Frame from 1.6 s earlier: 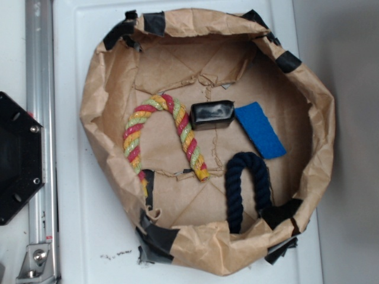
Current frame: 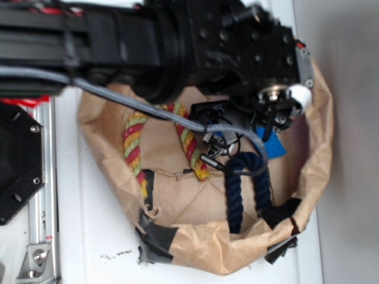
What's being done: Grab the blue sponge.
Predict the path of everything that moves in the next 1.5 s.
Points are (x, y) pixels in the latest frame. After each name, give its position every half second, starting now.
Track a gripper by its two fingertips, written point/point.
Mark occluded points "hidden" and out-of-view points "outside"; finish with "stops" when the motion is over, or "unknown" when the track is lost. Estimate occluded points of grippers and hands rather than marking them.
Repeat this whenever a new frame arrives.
black robot gripper: (214, 141)/(275, 118) (226, 146)/(279, 127) (232, 147)/(273, 128) (237, 148)/(268, 129)

